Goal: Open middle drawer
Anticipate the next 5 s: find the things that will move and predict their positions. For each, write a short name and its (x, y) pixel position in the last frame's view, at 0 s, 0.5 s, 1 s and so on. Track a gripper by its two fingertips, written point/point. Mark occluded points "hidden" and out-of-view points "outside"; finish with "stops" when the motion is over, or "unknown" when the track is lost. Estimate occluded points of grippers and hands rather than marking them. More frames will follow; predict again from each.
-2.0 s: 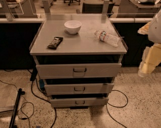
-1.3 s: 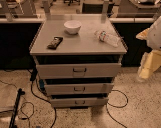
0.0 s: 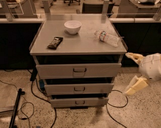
robot gripper: (126, 54)/(124, 94) (117, 63)/(115, 99) (109, 71)/(107, 103) (108, 73)/(104, 104) (106, 74)/(103, 104) (105, 74)/(102, 104) (103, 76)/(100, 102) (101, 77)/(98, 102) (99, 79)/(98, 103) (98, 80)/(99, 104) (97, 80)/(98, 104)

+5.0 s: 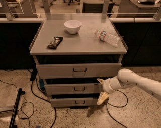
gray drawer with black handle: (79, 88) (79, 88) (79, 88) (79, 88) (79, 88) (79, 88) (79, 89) (79, 91) (79, 92) stops
robot gripper: (97, 80)/(98, 104) (96, 80)/(97, 104) (96, 81)/(96, 104) (96, 82)/(96, 104) (96, 82)/(95, 102) (95, 82)/(94, 99) (95, 83)/(93, 95) (94, 86)/(94, 91) (94, 90)/(93, 94) (94, 90)/(94, 94) (95, 91)/(95, 95)

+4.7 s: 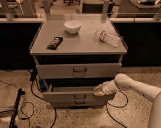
gray drawer with black handle: (79, 92) (79, 93) (79, 94) (79, 95) (79, 95) (79, 96) (79, 96) (79, 97) stops
robot gripper: (94, 90)/(94, 94) (95, 92)/(95, 96) (96, 90)/(96, 99) (97, 86)/(97, 104) (98, 88)/(97, 105) (98, 93)/(97, 103) (98, 98)/(98, 102) (98, 100)/(98, 104) (99, 99)/(99, 105) (100, 99)/(99, 105) (101, 100)/(100, 107)

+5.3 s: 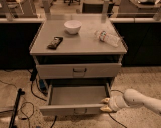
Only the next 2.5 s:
robot gripper: (101, 102)/(100, 109) (102, 103)/(101, 110) (102, 104)/(101, 112) (102, 105)/(101, 113) (104, 102)/(104, 119) (107, 98)/(106, 124)

